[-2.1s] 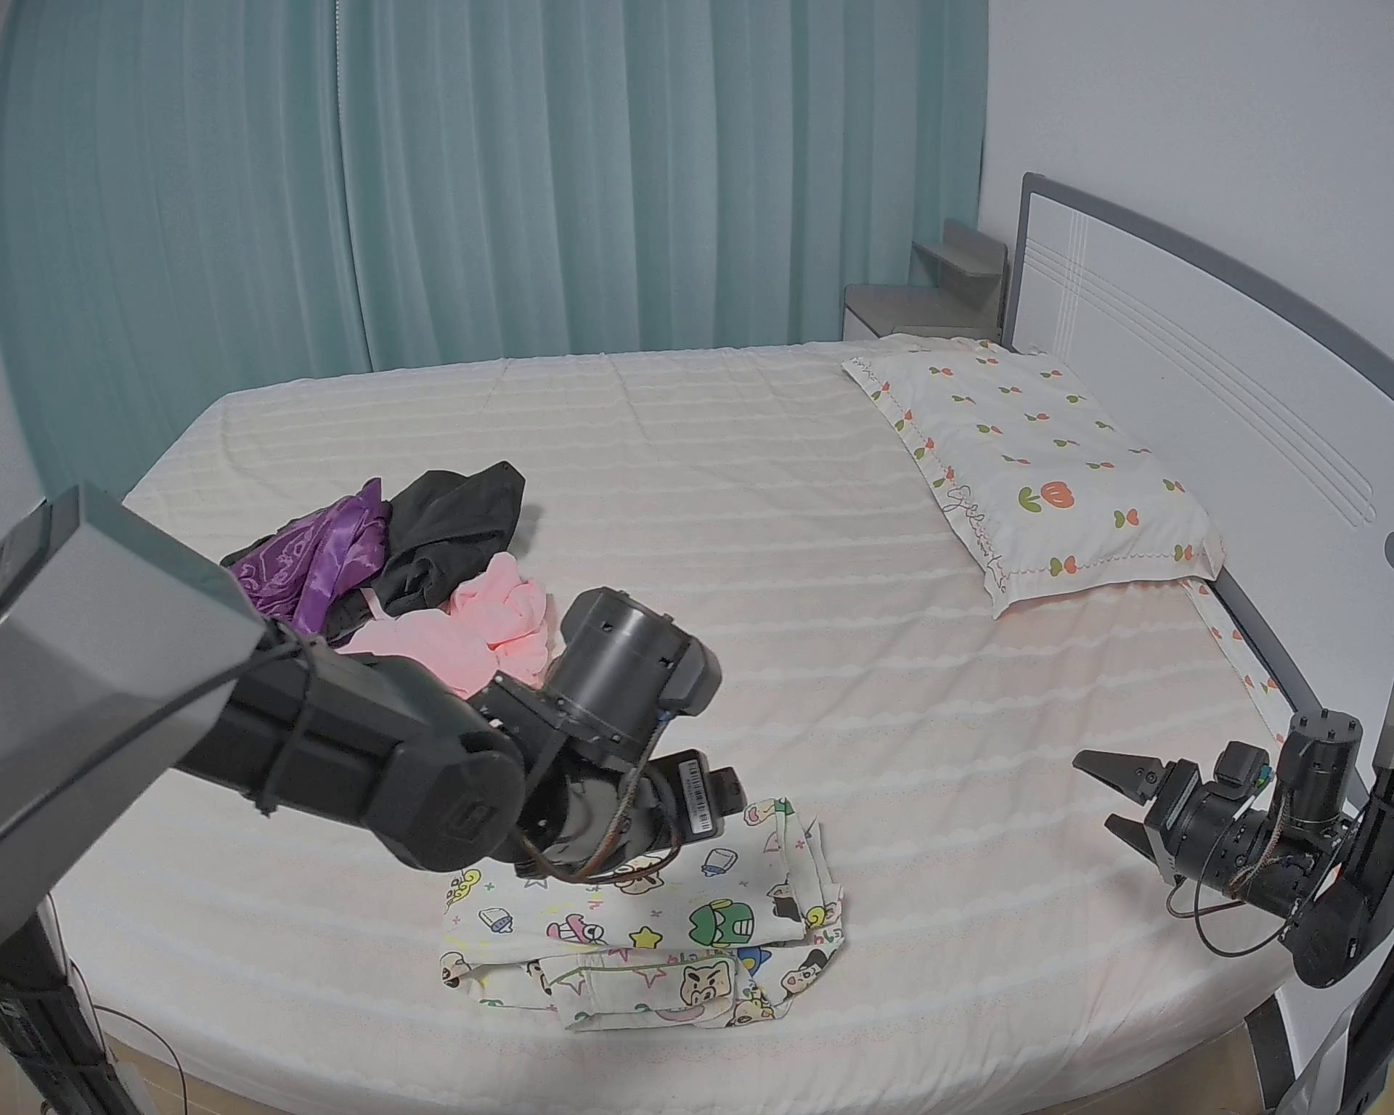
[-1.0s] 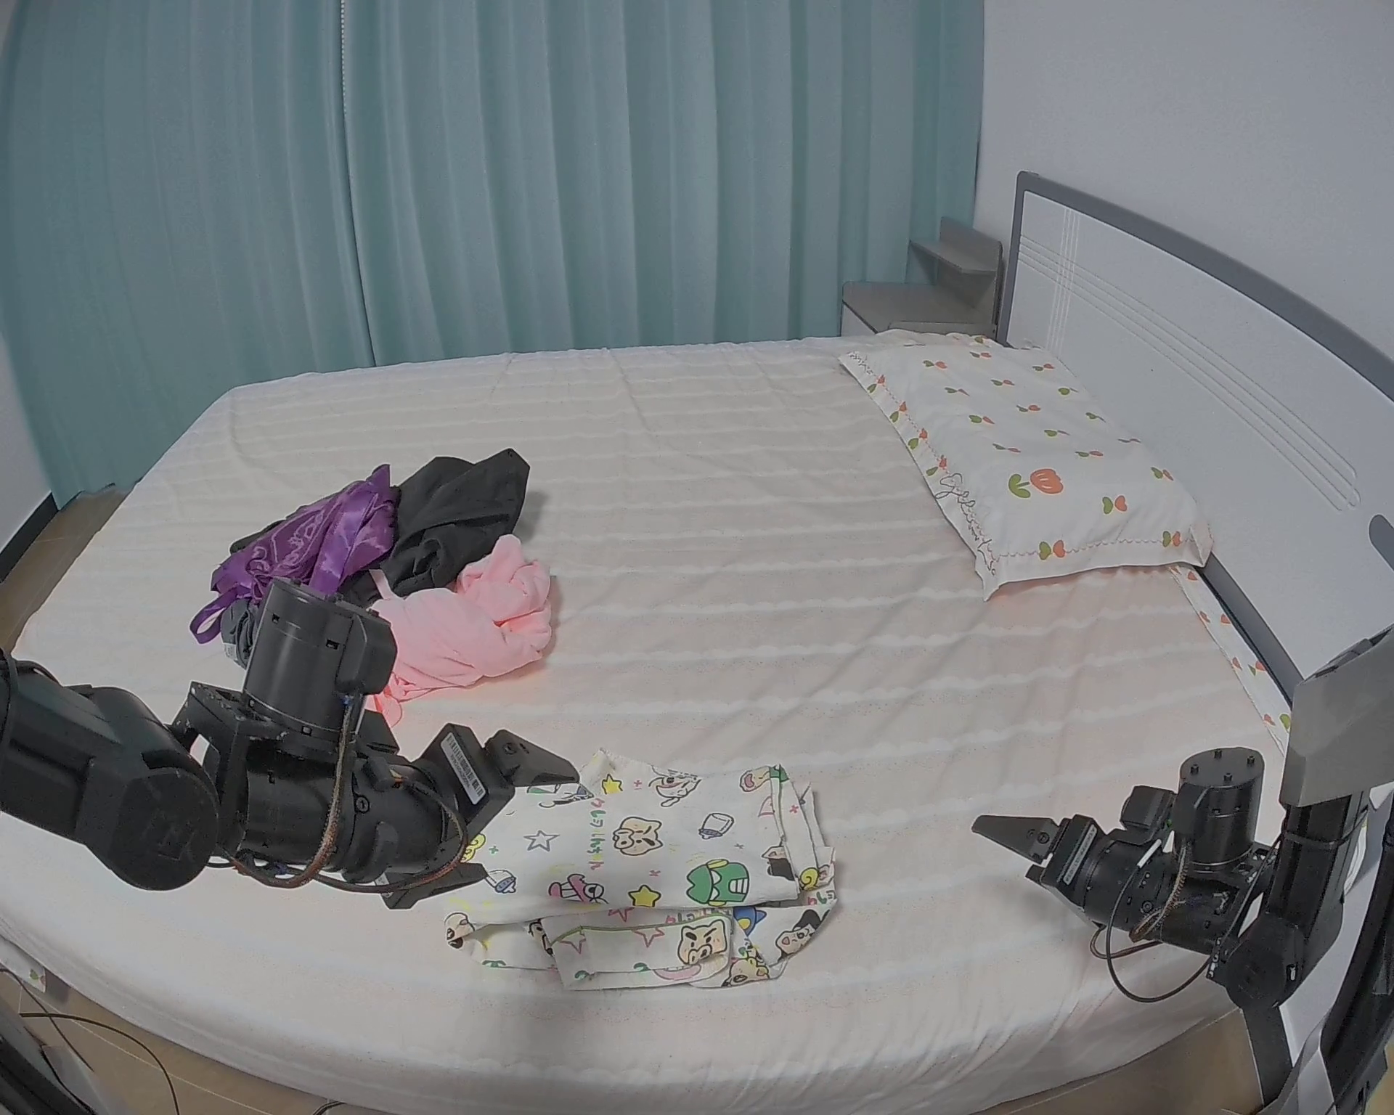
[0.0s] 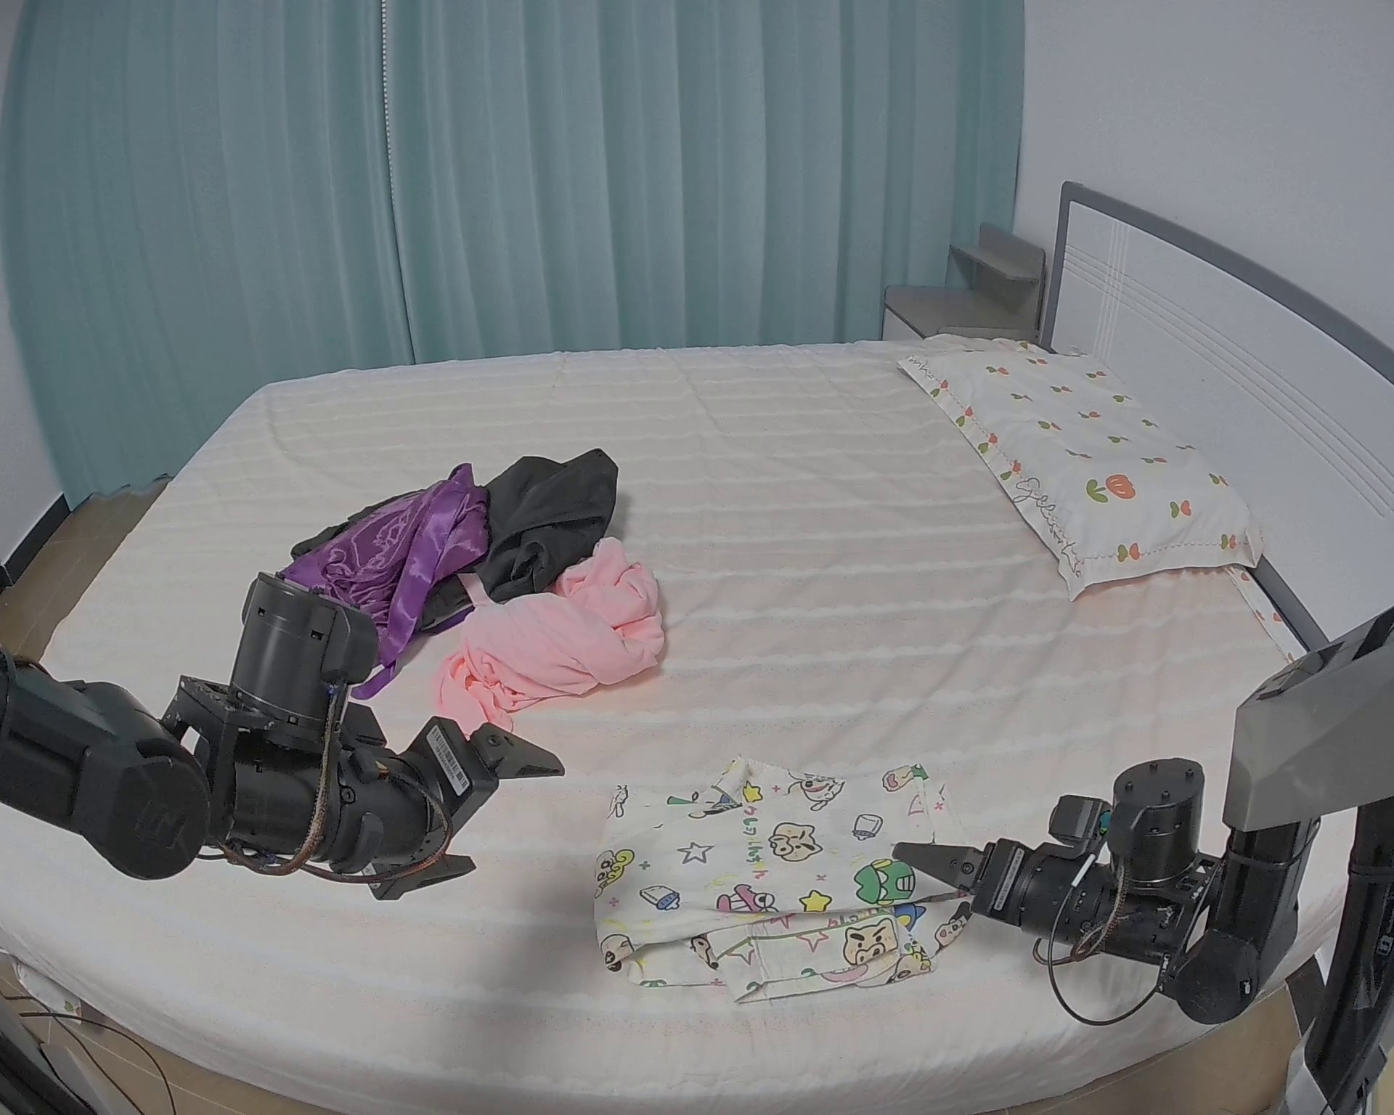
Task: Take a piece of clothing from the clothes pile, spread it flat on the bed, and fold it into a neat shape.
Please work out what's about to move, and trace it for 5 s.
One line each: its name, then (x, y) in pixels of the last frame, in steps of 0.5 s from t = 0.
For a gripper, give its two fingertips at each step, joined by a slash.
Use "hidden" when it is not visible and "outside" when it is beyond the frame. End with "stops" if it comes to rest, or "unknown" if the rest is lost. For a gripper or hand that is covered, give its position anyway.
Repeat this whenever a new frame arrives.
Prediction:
robot's left gripper: (472, 863)/(556, 773) (472, 863)/(557, 773) (472, 864)/(557, 774) (472, 863)/(556, 774) (481, 873)/(565, 784) (496, 888)/(578, 799) (499, 891)/(580, 804) (497, 903)/(577, 818) (509, 927)/(590, 850) (502, 927)/(587, 857) (550, 900)/(642, 855)
robot's right gripper: (901, 850)/(965, 876) (891, 876)/(953, 893) (938, 906)/(942, 906) (965, 928)/(968, 928) (948, 923)/(1015, 922) (916, 797)/(983, 809) (873, 802)/(943, 805) (923, 793)/(927, 793) (941, 771)/(945, 772) (925, 786)/(991, 802) (909, 839)/(976, 857)

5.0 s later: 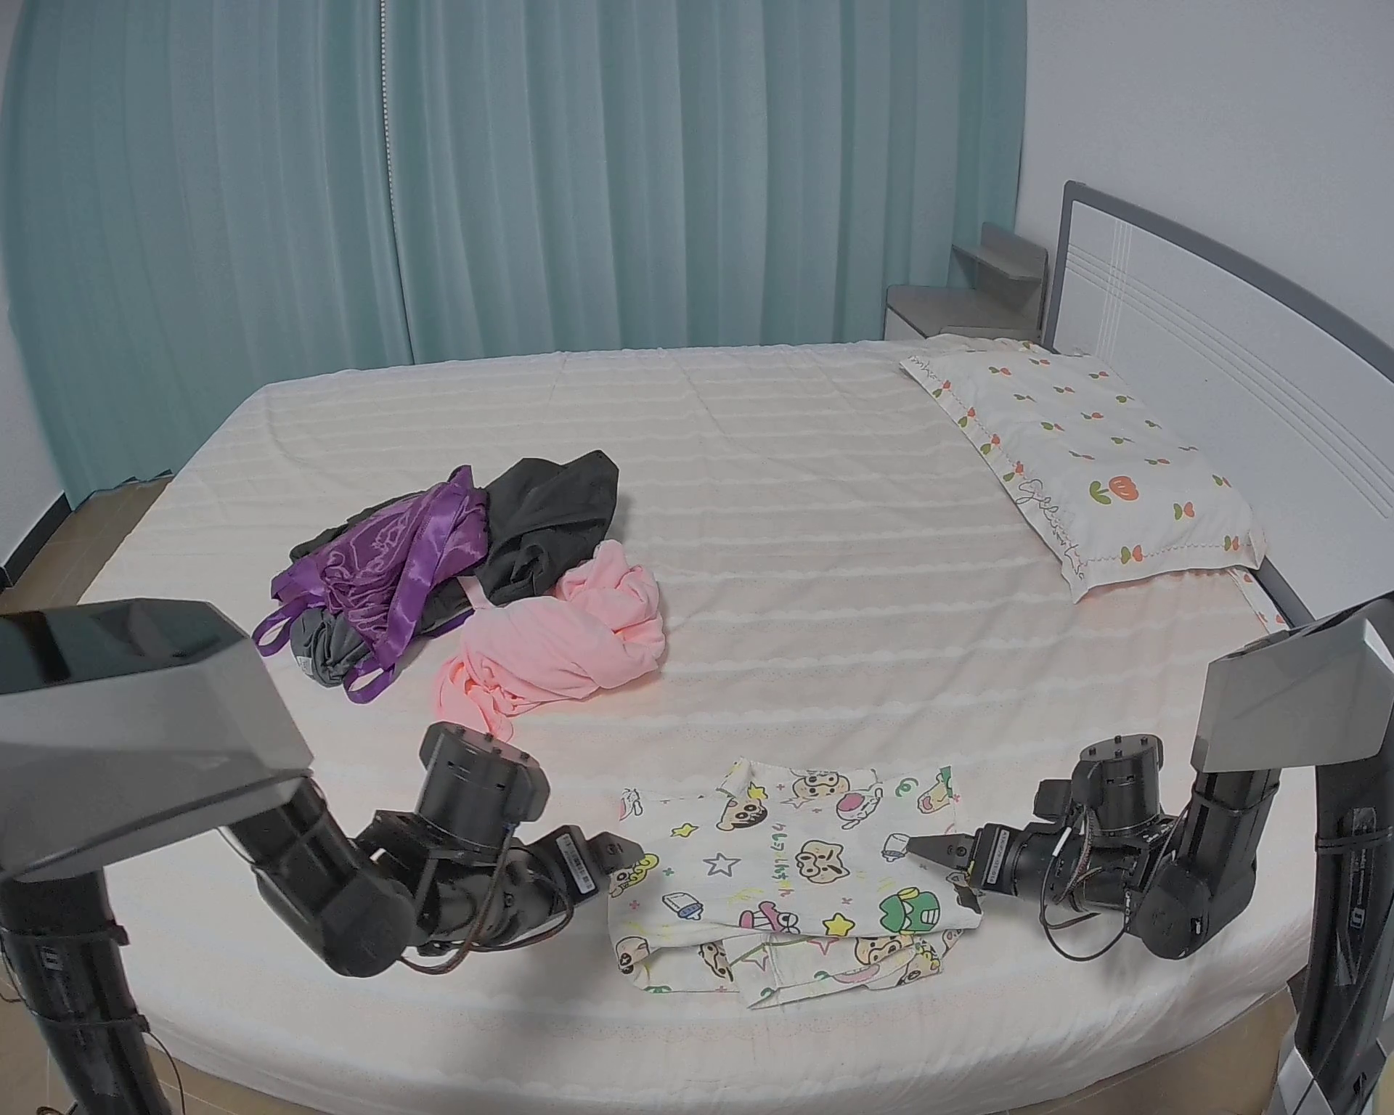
white cartoon-print shirt: (793, 880) (793, 881) (793, 882) (793, 882) (793, 882) (795, 885) (794, 891) (793, 897) (795, 904) stops
robot's left gripper: (550, 900)/(642, 855) (601, 889)/(697, 858) (645, 882)/(659, 878) (648, 888)/(655, 886) (648, 878)/(654, 876) (644, 876)/(650, 874) (633, 878)/(640, 876) (629, 881)/(635, 879) (620, 897)/(647, 889) (571, 910)/(662, 869) (540, 909)/(612, 848)
robot's right gripper: (909, 839)/(976, 857) (881, 857)/(947, 872) (901, 864)/(910, 866) (904, 864)/(908, 865) (905, 864)/(909, 865) (906, 864)/(910, 865) (908, 862)/(912, 863) (905, 867)/(909, 868) (907, 875)/(916, 877) (898, 871)/(967, 883) (904, 925)/(975, 927)

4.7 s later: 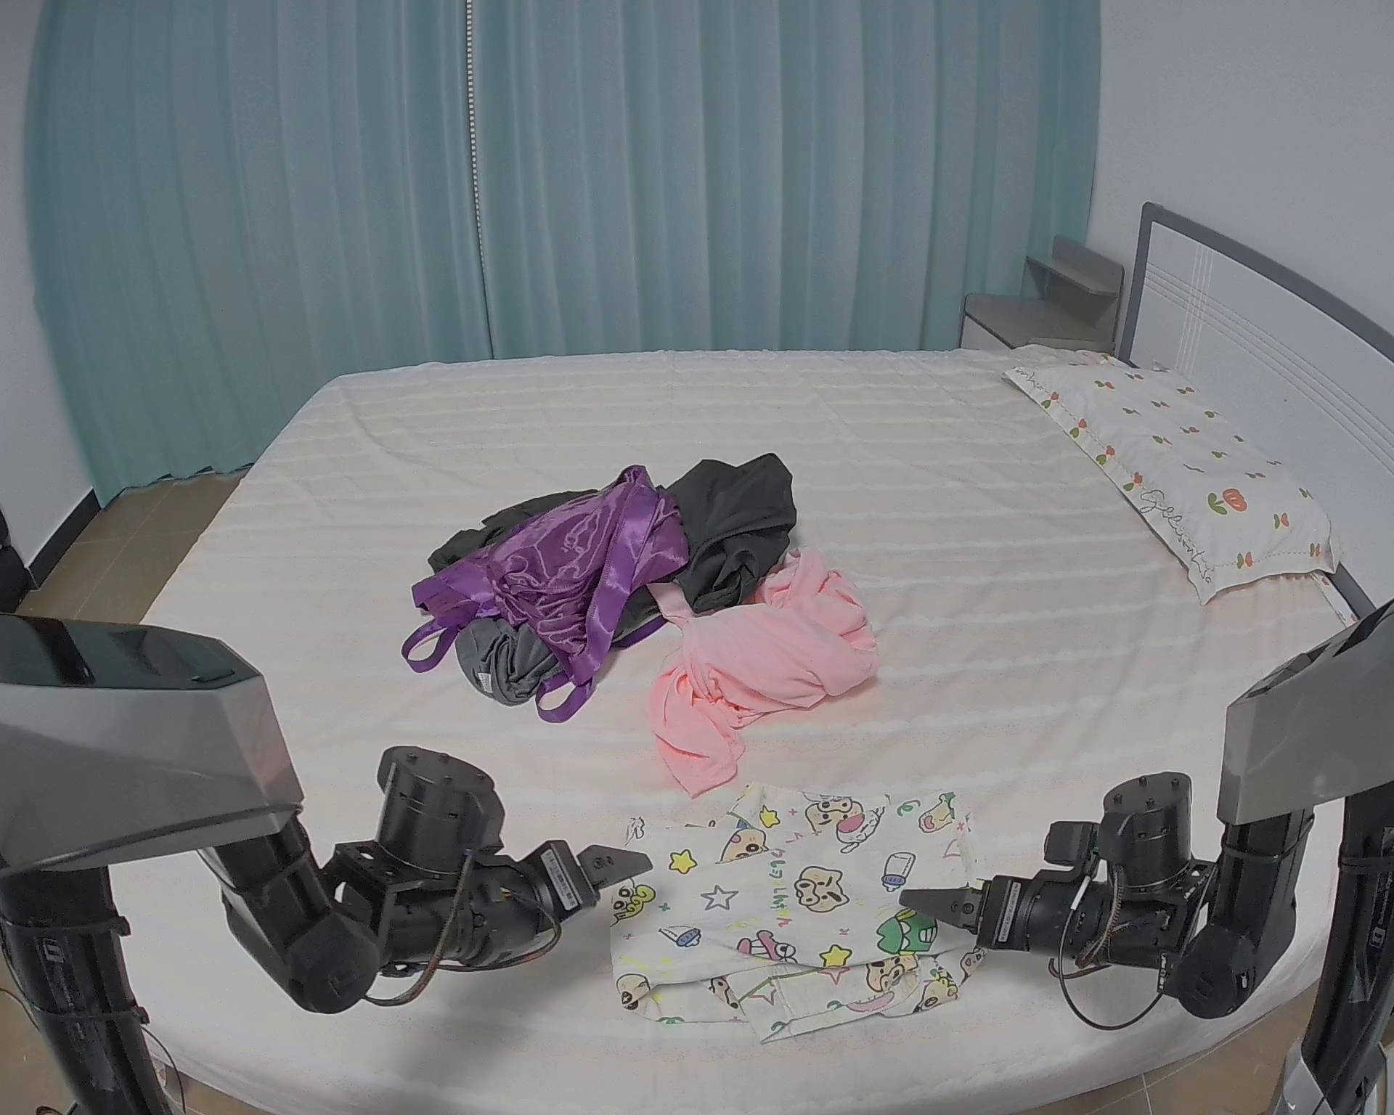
robot's left gripper: (555, 913)/(633, 857) (539, 911)/(611, 850) (538, 911)/(609, 851) (537, 916)/(608, 856) (537, 917)/(609, 858) (537, 917)/(609, 857) (537, 918)/(610, 859) (539, 918)/(611, 860) (539, 920)/(612, 862) (540, 919)/(613, 861) (528, 885)/(599, 825)
robot's right gripper: (907, 896)/(976, 905) (895, 927)/(967, 928) (929, 928)/(941, 928) (958, 945)/(962, 945) (975, 959)/(979, 959) (954, 951)/(1021, 942) (940, 828)/(1014, 832) (895, 802)/(969, 812) (941, 796)/(945, 797) (939, 787)/(963, 797) (944, 755)/(1010, 789)

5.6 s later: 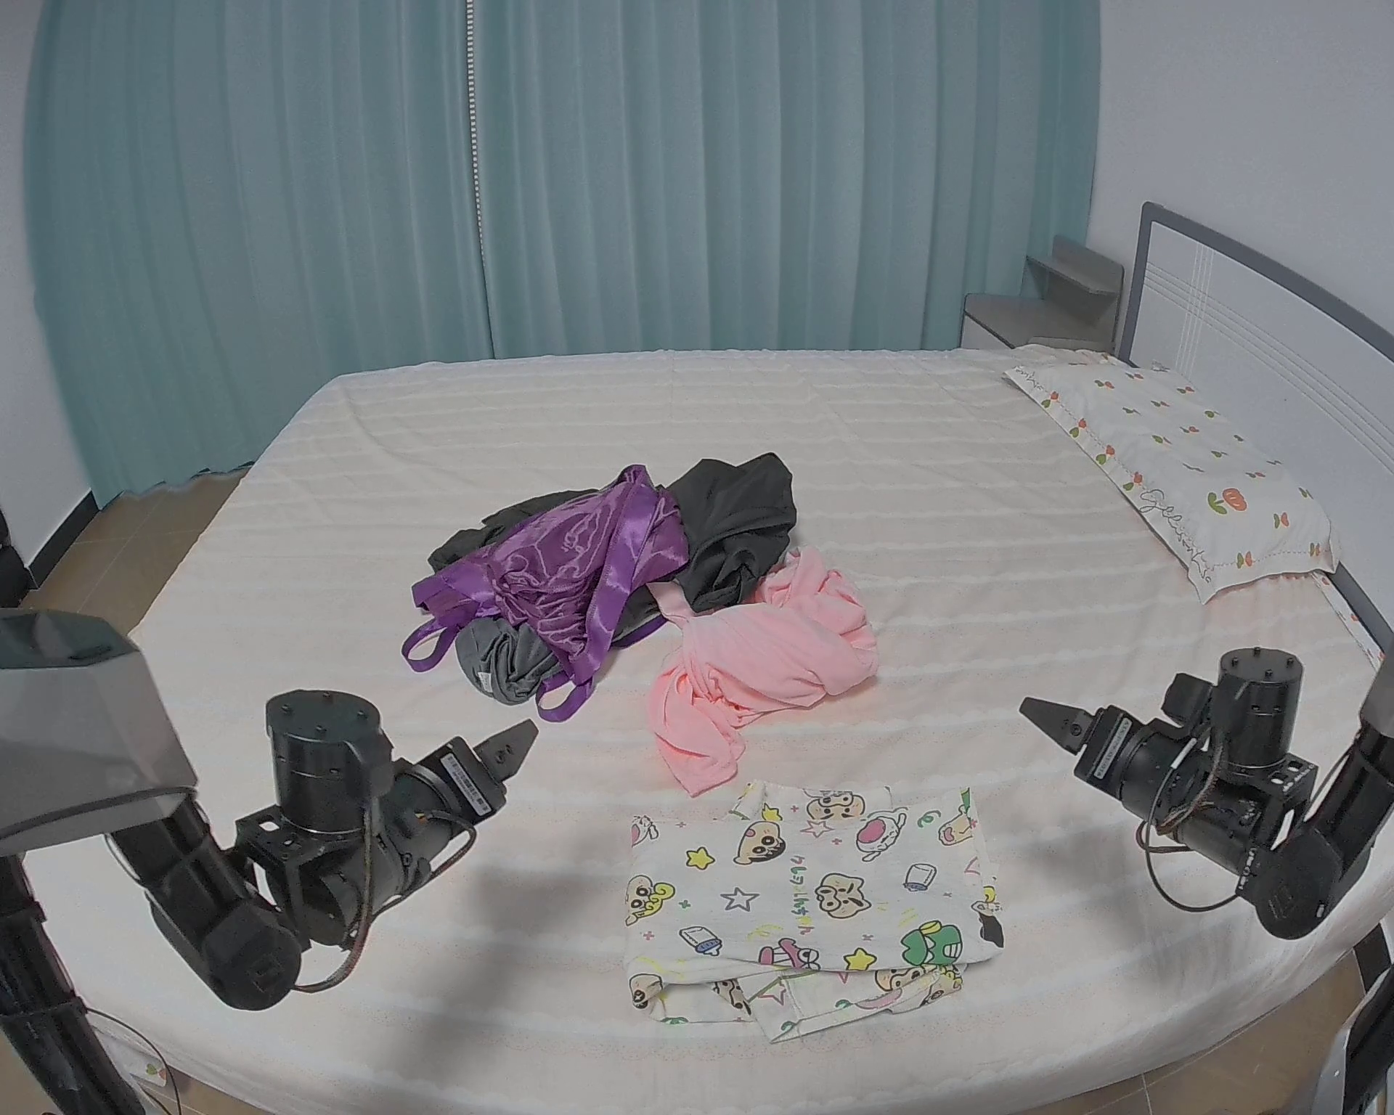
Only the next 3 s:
robot's left gripper: (430, 771)/(516, 720) (213, 691)/(328, 665) (69, 737)/(176, 734) outside/(53, 852) outside/(24, 900) outside/(41, 928) (42, 913)/(134, 955)
robot's right gripper: (1035, 699)/(1100, 739) (1155, 712)/(1229, 727) (1259, 832)/(1333, 820) (1320, 900)/outside (1322, 920)/outside stops

